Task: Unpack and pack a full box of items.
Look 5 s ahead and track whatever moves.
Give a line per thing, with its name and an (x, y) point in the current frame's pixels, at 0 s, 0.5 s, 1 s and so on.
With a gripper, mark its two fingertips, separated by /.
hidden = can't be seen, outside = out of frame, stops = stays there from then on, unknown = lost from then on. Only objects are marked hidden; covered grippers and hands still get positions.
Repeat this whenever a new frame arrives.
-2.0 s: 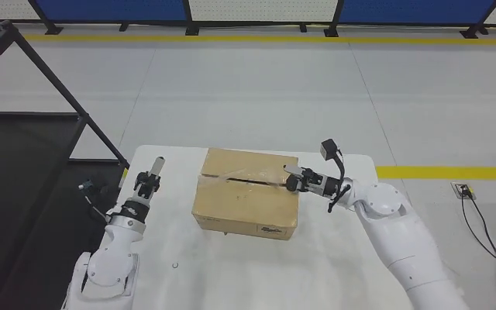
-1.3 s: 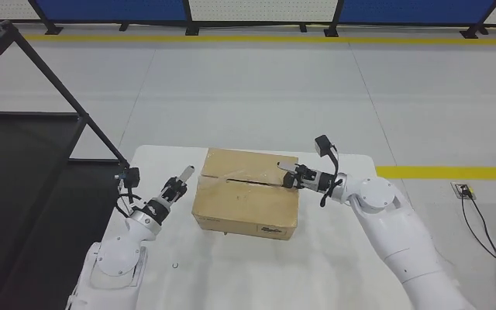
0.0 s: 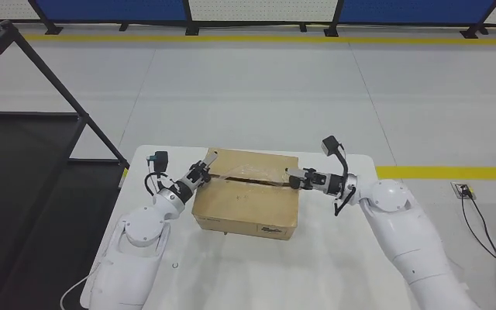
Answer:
robot's left gripper: (203, 173)/(215, 152) (200, 170)/(209, 150) (198, 169)/(206, 151) (186, 168)/(193, 153) (186, 168)/(192, 152) (183, 167)/(187, 151) (182, 166)/(184, 150) (178, 165)/(178, 148) (176, 165)/(175, 148) stops
robot's right gripper: (287, 170)/(291, 179) (279, 172)/(289, 186) (289, 176)/(293, 176) (287, 182)/(296, 177) (267, 202)/(290, 182) (266, 189)/(290, 173) (272, 185)/(287, 175) (271, 188)/(280, 181) (278, 179)/(278, 179) (286, 174)/(294, 170) (277, 180)/(292, 169)

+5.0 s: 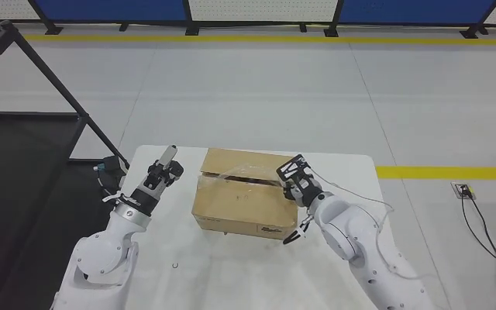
cardboard box: (246, 194) (246, 194) (246, 194) (247, 195) (248, 198) (249, 202) (250, 203) (250, 203) (250, 203) (250, 203) (254, 205)
robot's left gripper: (175, 165)/(173, 147) (177, 164)/(175, 146) (175, 164)/(171, 146) (174, 165)/(170, 147) (174, 167)/(171, 150) (175, 168)/(173, 151) (176, 169)/(173, 152) (176, 168)/(174, 151) (150, 172)/(156, 151) (177, 193)/(192, 175) (189, 206)/(201, 190)
robot's right gripper: (277, 180)/(292, 169) (270, 188)/(288, 174) (271, 184)/(281, 176) (276, 173)/(276, 173) (272, 172)/(273, 172) (276, 168)/(277, 168) (276, 166)/(276, 166) (276, 171)/(276, 170) (275, 184)/(275, 184) (277, 190)/(277, 189) (280, 187)/(280, 187)

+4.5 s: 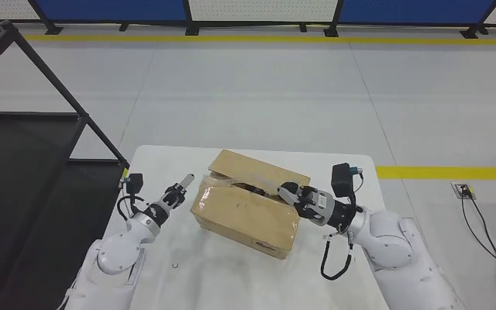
cardboard box: (250, 203) (254, 205) (259, 207) stops
clear tape strip: (247, 178) (249, 178) (250, 177) (238, 174) (230, 171) (226, 172) (219, 156) (231, 156) (243, 155) (250, 150) (248, 148)
robot's left gripper: (177, 193)/(192, 175) (189, 206)/(201, 190) (182, 211)/(192, 196) (162, 207)/(166, 187) (162, 207)/(166, 189) (164, 208)/(169, 191) (164, 207)/(170, 190) (151, 204)/(153, 184) (171, 200)/(169, 179) (191, 201)/(183, 170) (219, 209)/(210, 175)
robot's right gripper: (277, 190)/(277, 189) (280, 187)/(280, 187) (281, 180)/(281, 180) (259, 167)/(259, 167) (244, 156)/(244, 155) (244, 154)/(245, 154) (253, 149)/(253, 148) (264, 140)/(265, 140) (277, 136)/(277, 135) (278, 123)/(278, 123) (279, 120)/(280, 119)

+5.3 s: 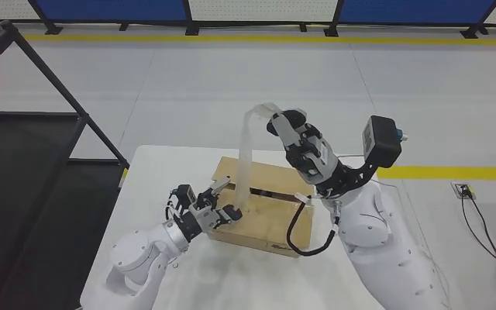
clear tape strip: (246, 147) (249, 145) (250, 145) (251, 154) (252, 163) (239, 167) (224, 169) (213, 164) (220, 139) (244, 140) (258, 145)
robot's left gripper: (238, 213)/(227, 176) (241, 201)/(235, 184) (231, 185)/(231, 185) (210, 150)/(210, 150) (194, 127)/(193, 127) (171, 99)/(170, 98) (176, 100)/(176, 99) (188, 103)/(188, 103) (207, 72)/(207, 72) (241, 78)/(240, 77) (253, 79)/(253, 78)
robot's right gripper: (274, 116)/(274, 116) (277, 114)/(278, 114) (281, 115)/(281, 115) (302, 149)/(310, 112) (323, 162)/(328, 123) (343, 175)/(344, 146) (350, 179)/(346, 156) (334, 185)/(330, 163) (312, 202)/(304, 182) (293, 197)/(284, 189) (304, 206)/(271, 209)

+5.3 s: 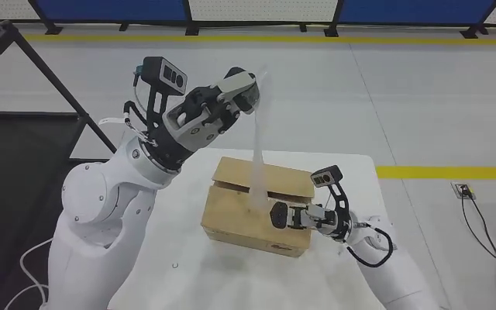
clear tape strip: (259, 143) (266, 136) (266, 147) (263, 152) (271, 137) (278, 131) (281, 132) (282, 133) (288, 126) (292, 127) (298, 131)
robot's left gripper: (255, 77)/(255, 76) (260, 80)/(260, 79) (260, 79)/(259, 78) (262, 70)/(262, 69) (266, 58)/(266, 57) (271, 56)/(271, 56) (273, 57)/(272, 57) (269, 53)/(268, 52) (279, 50)/(279, 50) (290, 52)/(290, 52) (299, 59)/(299, 59)
robot's right gripper: (309, 209)/(270, 214) (313, 195)/(285, 180) (311, 211)/(265, 199) (301, 224)/(259, 225) (277, 219)/(245, 226) (307, 189)/(261, 200) (319, 186)/(265, 200) (324, 190)/(268, 206) (324, 197)/(269, 215) (324, 197)/(269, 216) (326, 191)/(270, 209)

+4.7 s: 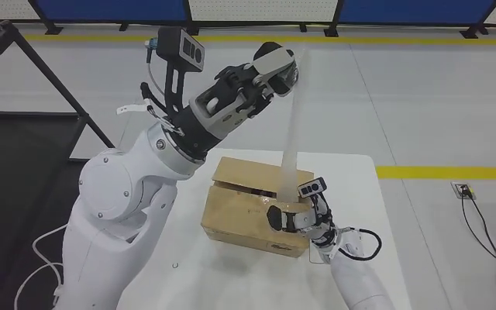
clear tape strip: (294, 128) (301, 133) (300, 136) (295, 125) (296, 127) (292, 128) (291, 126) (280, 127) (269, 130) (261, 145) (254, 156)
robot's left gripper: (293, 54)/(293, 53) (299, 60)/(299, 59) (298, 56)/(298, 55) (299, 50)/(299, 50) (300, 54)/(300, 54) (298, 55)/(298, 55) (294, 54)/(293, 54) (257, 57)/(257, 56) (220, 73)/(220, 73) (189, 101)/(189, 100) (170, 128)/(170, 128)
robot's right gripper: (319, 197)/(265, 217) (327, 189)/(270, 207) (327, 196)/(269, 213) (326, 198)/(268, 217) (330, 187)/(271, 205) (317, 182)/(265, 201) (286, 187)/(282, 188) (286, 176)/(286, 176) (307, 168)/(307, 168) (320, 169)/(320, 169) (317, 169)/(317, 169)

